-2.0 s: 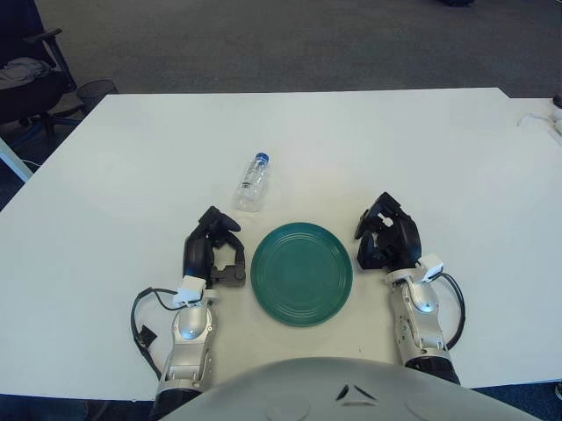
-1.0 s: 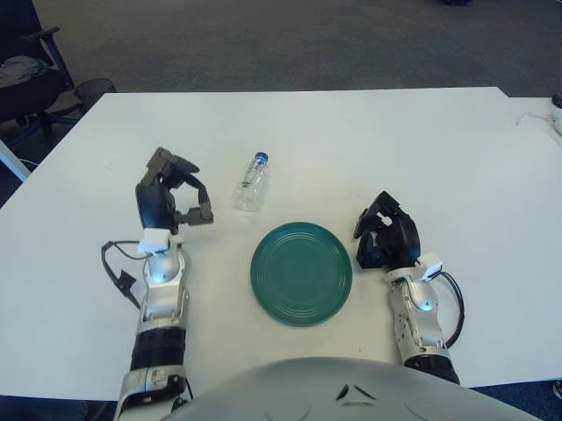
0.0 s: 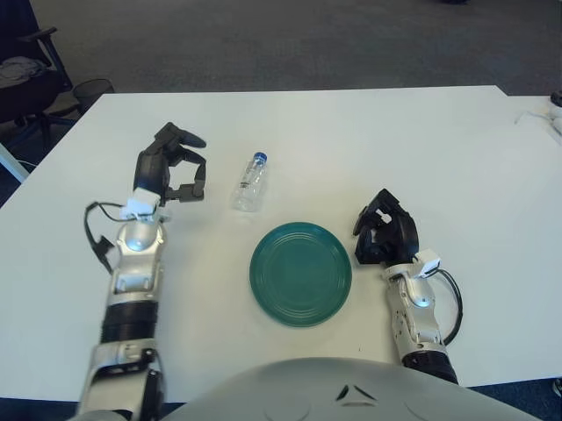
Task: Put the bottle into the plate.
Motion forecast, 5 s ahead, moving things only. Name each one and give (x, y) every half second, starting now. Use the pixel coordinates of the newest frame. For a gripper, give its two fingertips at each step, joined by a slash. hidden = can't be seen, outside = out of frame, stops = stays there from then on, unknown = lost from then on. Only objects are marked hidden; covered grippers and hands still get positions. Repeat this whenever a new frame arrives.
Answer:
left gripper: (184, 153)/(206, 145) (198, 153)/(199, 101) (209, 140)/(195, 72) (221, 115)/(207, 69) (247, 110)/(243, 72) (239, 120)/(242, 80) (233, 133)/(238, 98) (227, 140)/(241, 109) (220, 143)/(252, 116) (222, 153)/(263, 136) (224, 163)/(274, 156)
right gripper: (366, 227)/(354, 234) (363, 223)/(351, 230) (360, 220)/(348, 227) (357, 217)/(346, 224) (354, 213)/(342, 221) (350, 209)/(339, 217) (349, 208)/(338, 216) stops

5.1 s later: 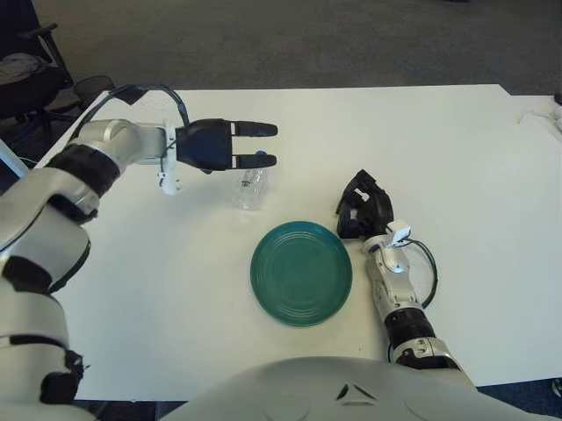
left gripper: (224, 165)/(277, 160) (229, 165)/(282, 162) (233, 165)/(287, 164) (238, 165)/(293, 165) (243, 164)/(299, 164) (243, 164)/(299, 162) (243, 165)/(297, 164) (240, 167)/(292, 168) (236, 169)/(287, 171) (233, 170)/(284, 172) (231, 171)/(280, 174)

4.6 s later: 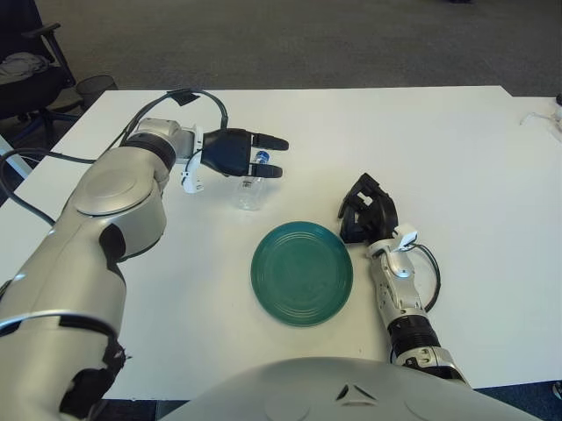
left gripper: (233, 170)/(283, 173) (230, 171)/(279, 175) (233, 174)/(283, 177) (239, 178)/(288, 182) (245, 182)/(293, 188) (248, 182)/(291, 186) (250, 182)/(289, 185) (246, 179)/(277, 182) stops

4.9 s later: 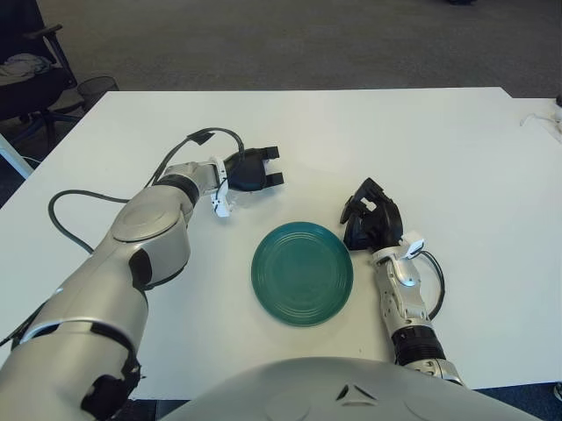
clear plastic bottle with blue cap: (249, 182) (253, 182) (263, 169) (263, 165) (249, 170) (250, 159) (261, 149) (267, 167) (273, 193) (277, 216) (270, 224)
left gripper: (246, 179)/(275, 181) (249, 175)/(280, 173) (252, 161)/(281, 145) (250, 159)/(280, 146) (239, 165)/(267, 153) (241, 158)/(270, 141) (249, 153)/(287, 128) (258, 168)/(297, 149) (267, 188)/(305, 179) (273, 205)/(310, 206) (269, 212)/(304, 217)

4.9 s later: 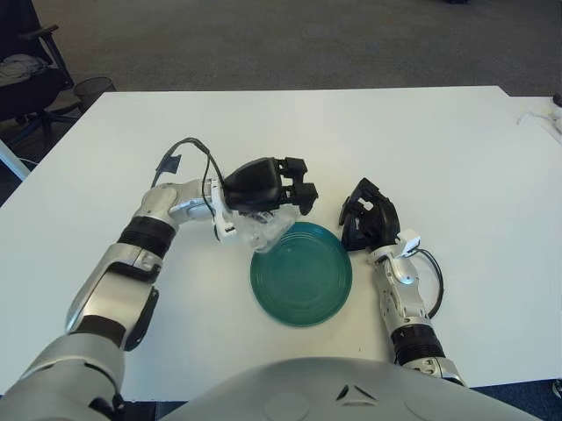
clear plastic bottle with blue cap: (270, 222) (270, 233) (278, 241) (282, 246) (283, 249) (284, 255) (283, 251) (305, 255) (296, 266) (277, 303) (247, 299)
green plate: (301, 274) (301, 274) (301, 274) (301, 274) (301, 274) (301, 274) (301, 274) (303, 272) (293, 275) (274, 277) (272, 278)
left gripper: (269, 210)/(304, 214) (270, 222)/(303, 230) (276, 231)/(309, 238) (279, 236)/(314, 244) (281, 238)/(316, 247) (282, 243)/(317, 254) (281, 242)/(317, 253) (286, 246)/(340, 234) (278, 249)/(355, 227) (278, 255)/(349, 222) (277, 252)/(346, 214)
right gripper: (350, 216)/(339, 225) (350, 216)/(339, 225) (350, 215)/(339, 224) (351, 215)/(340, 224) (349, 217)/(338, 226) (348, 218)/(338, 227) (348, 218)/(338, 227) (344, 228)/(335, 224) (336, 244)/(330, 202) (313, 256)/(300, 201) (313, 255)/(298, 200)

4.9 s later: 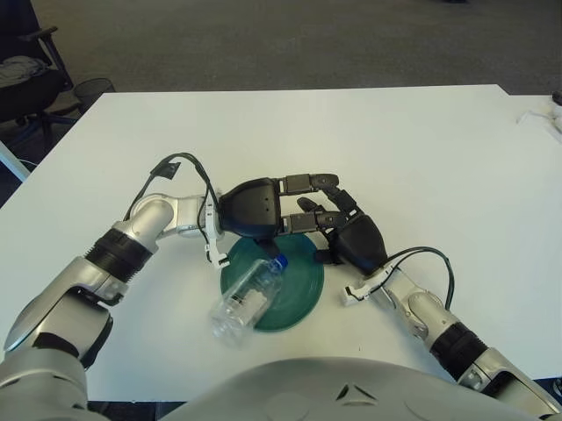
clear plastic bottle with blue cap: (248, 300) (244, 295) (241, 290) (238, 285) (247, 286) (261, 284) (281, 276) (291, 268) (286, 270) (283, 272) (280, 274)
left gripper: (277, 255)/(347, 219) (277, 238)/(344, 192) (277, 221)/(341, 164) (277, 204)/(338, 137) (277, 186)/(322, 102) (271, 176)/(306, 92) (226, 128)/(233, 51) (134, 94)/(136, 71) (114, 135)/(111, 127) (162, 175)/(162, 167) (194, 194)/(196, 188)
right gripper: (313, 255)/(298, 200) (313, 255)/(297, 200) (313, 255)/(297, 200) (313, 255)/(296, 200) (313, 247)/(301, 207) (317, 225)/(316, 217) (336, 209)/(332, 225) (339, 204)/(338, 224) stops

